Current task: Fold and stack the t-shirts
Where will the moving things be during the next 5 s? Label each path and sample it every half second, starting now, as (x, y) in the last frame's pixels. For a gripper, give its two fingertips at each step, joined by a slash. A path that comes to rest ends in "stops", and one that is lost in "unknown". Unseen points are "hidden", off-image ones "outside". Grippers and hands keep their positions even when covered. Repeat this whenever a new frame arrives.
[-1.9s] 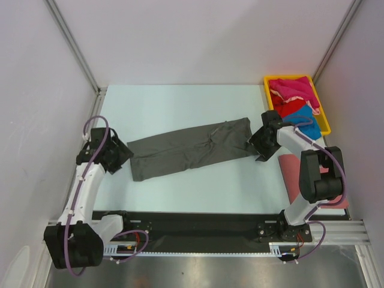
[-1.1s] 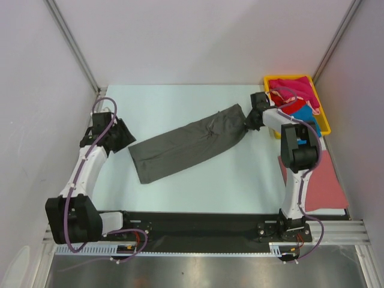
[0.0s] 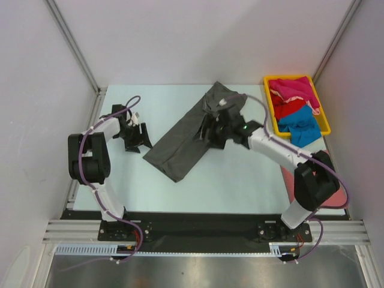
dark grey t-shirt: (194, 133) (194, 133) (194, 133) (196, 134) (201, 138) (209, 153) (213, 158) (214, 149) (214, 141) stops
robot's left gripper: (141, 151)/(152, 147) (143, 156)/(150, 153) (143, 156)/(150, 153) (144, 156)/(148, 154) (154, 164)/(154, 164) (181, 201)/(181, 201) (189, 209)/(189, 209) (195, 174)/(195, 174) (195, 149)/(195, 149) (192, 141)/(192, 141) (186, 140)/(194, 136)
robot's right gripper: (194, 139)/(207, 145) (177, 171)/(183, 177) (176, 177)/(181, 184) (175, 175)/(180, 182) (189, 181)/(189, 181) (231, 212)/(231, 212) (239, 213)/(239, 213) (237, 178)/(237, 178) (235, 146)/(235, 146) (231, 143)/(231, 143) (231, 134)/(235, 136)

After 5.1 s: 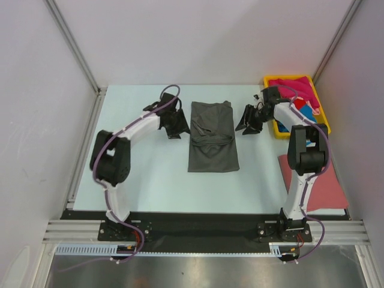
robot's left gripper: (181, 137)/(191, 133) (214, 156)/(214, 155) (208, 140)/(209, 140) (199, 129)/(203, 128) (200, 141)/(202, 140) (186, 136)/(194, 133) (197, 151)/(200, 150) (196, 161)/(198, 160) (181, 161)/(193, 158) (182, 173)/(190, 167) (186, 169)/(192, 163)
robot's right gripper: (236, 130)/(242, 134) (223, 152)/(223, 152) (220, 141)/(220, 141) (227, 123)/(227, 123) (228, 137)/(228, 137) (238, 130)/(240, 131) (224, 154)/(224, 154) (235, 170)/(235, 170) (239, 169)/(245, 173) (233, 168)/(236, 172) (233, 166)/(235, 169)

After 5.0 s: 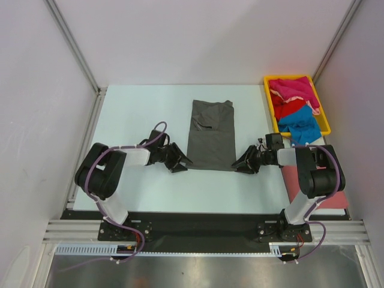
dark grey t-shirt: (212, 136) (212, 136) (209, 150) (207, 164) (206, 168) (205, 158) (204, 151) (205, 148) (206, 146) stops
robot's left gripper: (187, 169)/(192, 163) (187, 168)/(191, 163) (187, 167)/(187, 167) (179, 198)/(179, 198) (177, 205)/(177, 205) (177, 165)/(177, 165) (183, 141)/(183, 141) (188, 129)/(188, 129) (188, 127)/(188, 127) (177, 120)/(184, 117) (202, 137)/(204, 136)
robot's right gripper: (233, 165)/(235, 169) (232, 165)/(235, 169) (233, 168)/(233, 168) (235, 195)/(235, 195) (236, 205)/(236, 205) (232, 164)/(232, 164) (227, 138)/(227, 138) (229, 134)/(229, 134) (229, 129)/(229, 129) (237, 125)/(243, 128) (212, 133)/(212, 133)

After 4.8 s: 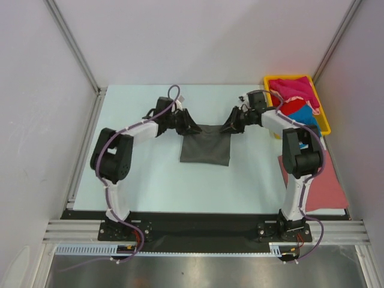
robot's left gripper: (200, 131)/(201, 130) (199, 133)/(200, 132) (193, 127)/(195, 125) (198, 149)/(199, 148) (193, 155)/(193, 154) (190, 146)/(193, 144) (184, 133)/(188, 131) (218, 150)/(227, 159) (217, 165)/(222, 176) (224, 165)/(225, 170) (221, 164)/(221, 164)
robot's right gripper: (220, 131)/(221, 132) (215, 131)/(216, 131) (221, 121)/(221, 122) (204, 146)/(204, 146) (222, 160)/(222, 160) (221, 163)/(221, 163) (229, 134)/(244, 138) (249, 128)/(262, 139) (263, 129)/(274, 142) (263, 125)/(274, 138) (242, 135)/(252, 147)

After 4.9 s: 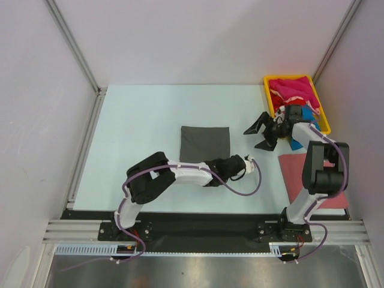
dark grey t-shirt: (205, 146) (204, 146) (203, 145) (203, 145) (204, 146) (215, 152) (244, 165) (270, 170) (284, 159) (291, 146) (297, 146)
robot's left gripper: (222, 164)/(222, 164) (217, 158)/(217, 158) (215, 156)/(215, 156) (215, 152)/(215, 152) (215, 152)/(215, 152) (200, 147)/(209, 156) (186, 160)/(194, 169) stops
robot's right gripper: (245, 133)/(255, 146) (225, 138)/(233, 150) (218, 139)/(224, 149) (216, 134)/(222, 143) (218, 139)/(218, 139) (232, 143)/(232, 143) (266, 162)/(266, 162) (293, 154)/(293, 154) (302, 141)/(302, 141) (310, 128)/(310, 128) (316, 127)/(316, 127)

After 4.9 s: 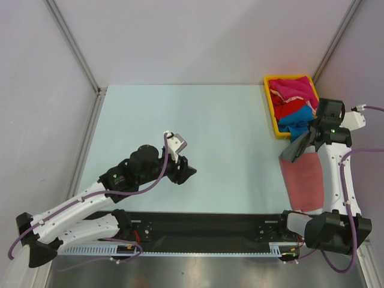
dark grey t-shirt: (297, 146) (297, 140) (297, 144) (299, 153) (302, 163) (303, 169) (305, 173) (306, 174) stops
robot's right gripper: (317, 128)/(317, 128) (314, 122)/(314, 122) (315, 122)/(315, 122) (323, 140)/(323, 140) (326, 161)/(326, 161) (321, 181)/(321, 181) (325, 188)/(325, 188) (329, 184)/(329, 184) (333, 183)/(339, 196) (334, 180)/(335, 182) (331, 200)/(331, 200)

